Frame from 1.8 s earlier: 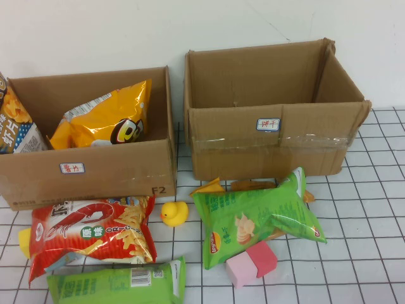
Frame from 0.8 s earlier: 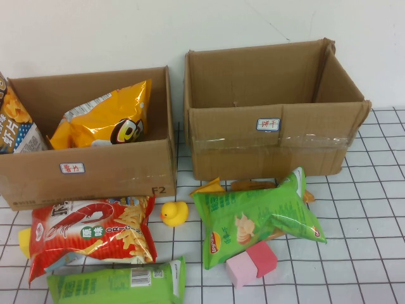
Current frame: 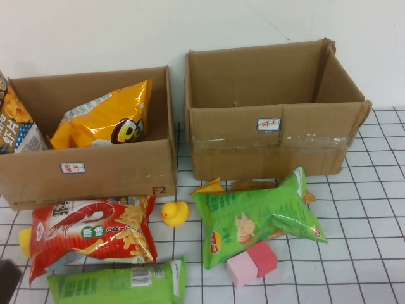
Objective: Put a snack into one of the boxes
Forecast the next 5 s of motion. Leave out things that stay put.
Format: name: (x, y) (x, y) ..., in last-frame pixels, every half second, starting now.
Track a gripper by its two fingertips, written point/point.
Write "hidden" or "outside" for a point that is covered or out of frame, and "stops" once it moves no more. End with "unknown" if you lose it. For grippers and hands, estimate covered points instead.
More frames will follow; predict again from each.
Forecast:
red shrimp cracker bag: (92, 234) (92, 234) (92, 234) (92, 234) (93, 235) (92, 239) (89, 242) (89, 140) (91, 89) (91, 90) (90, 97)
robot's left gripper: (8, 269)/(8, 269) (19, 235)/(21, 237) (61, 207)/(78, 252) (84, 221)/(96, 262) (82, 227)/(90, 266) (87, 237)/(89, 244) (81, 239)/(83, 242) (64, 165)/(67, 168) (76, 76)/(79, 80) (62, 73)/(89, 96) (34, 77)/(40, 79)

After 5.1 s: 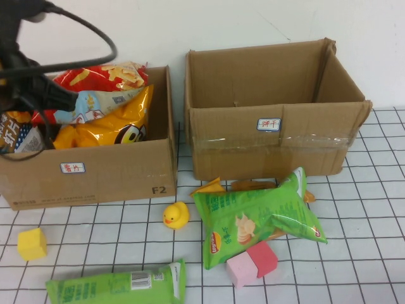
green Lay's chip bag: (255, 218) (255, 218) (255, 218) (255, 218) (239, 221) (213, 221) (207, 221) stops
green snack bag with barcode: (118, 293) (118, 293) (118, 293) (118, 293) (118, 293) (109, 296) stops
yellow rubber duck: (175, 215) (175, 215) (175, 215) (175, 215) (175, 216) (152, 217) (146, 217) stops
small orange snack packet: (299, 197) (299, 197) (299, 197) (299, 197) hidden (299, 197) (299, 197) (297, 196) (296, 195) (294, 194) (308, 183)
robot's left gripper: (40, 77)/(42, 78) (33, 192)/(33, 192) (1, 286)/(1, 286) (1, 289)/(1, 289) (0, 288)/(0, 288) outside (2, 289)/(2, 289) (1, 289)/(1, 289) outside stops
robot's right gripper: outside outside outside (357, 187)/(357, 186) (303, 206)/(303, 206) (254, 191)/(254, 191) (278, 187)/(303, 173) (277, 195)/(301, 187) (284, 197)/(309, 191) (293, 193)/(297, 192) (304, 184)/(307, 182)

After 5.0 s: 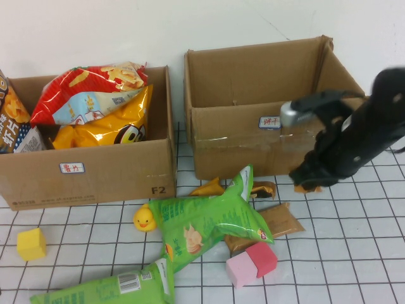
small orange snack packet: (308, 183) (293, 70) hidden hidden hidden hidden hidden hidden hidden hidden hidden
robot's right gripper: (304, 184)/(307, 182) (295, 80)/(298, 78) (264, 80)/(287, 71) (281, 56)/(282, 56) (310, 90)/(310, 90) outside outside outside (179, 48)/(179, 48) outside outside

